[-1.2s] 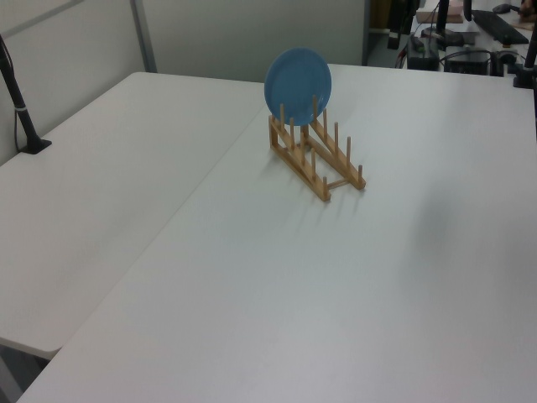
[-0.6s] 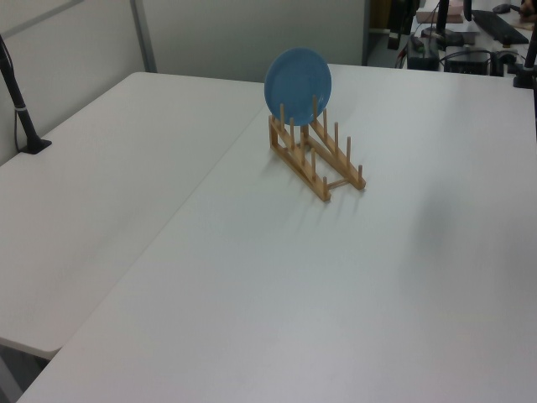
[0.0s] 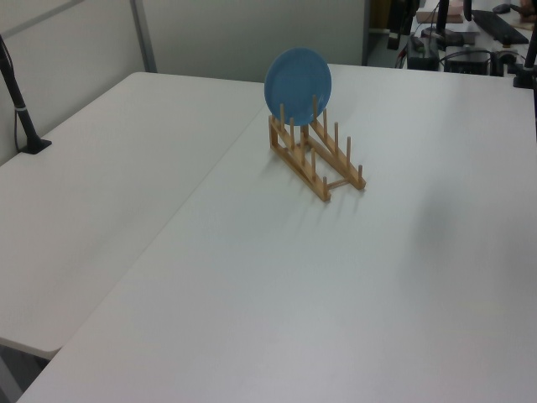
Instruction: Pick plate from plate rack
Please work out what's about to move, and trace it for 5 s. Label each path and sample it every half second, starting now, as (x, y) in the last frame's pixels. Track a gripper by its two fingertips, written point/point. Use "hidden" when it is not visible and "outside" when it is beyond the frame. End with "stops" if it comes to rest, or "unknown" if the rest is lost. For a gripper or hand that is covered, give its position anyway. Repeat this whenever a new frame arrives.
blue plate: (298, 86) (298, 86) (298, 86) (298, 86) (298, 86) (298, 86) (298, 86) (298, 86) (295, 88) (289, 85) (285, 62)
wooden plate rack: (312, 151) (312, 151) (312, 151) (312, 151) (312, 151) (312, 151) (312, 151) (312, 151) (312, 151) (307, 151) (297, 151)
gripper: (404, 35)/(393, 49) (404, 36)/(392, 49) (404, 35)/(393, 49) (412, 34)/(399, 48) (389, 12)/(376, 26) (343, 31)/(327, 42) (325, 46)/(307, 54) (321, 50)/(307, 58) (319, 65)/(310, 72) (314, 67)/(312, 69) (312, 52)/(311, 53)

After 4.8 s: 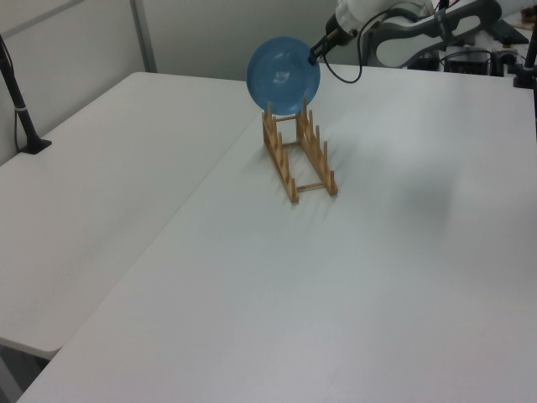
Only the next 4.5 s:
blue plate: (284, 76) (288, 41) (330, 73) (410, 99) (410, 148) (394, 171) (385, 185) stops
gripper: (313, 60)/(311, 61) (318, 31)/(317, 31) (362, 58)/(361, 58) (428, 75)/(428, 76) (419, 127)/(419, 127) (399, 162)/(398, 163) (400, 168)/(399, 169) (404, 159)/(398, 166) (406, 112)/(394, 118) (420, 64)/(400, 67)

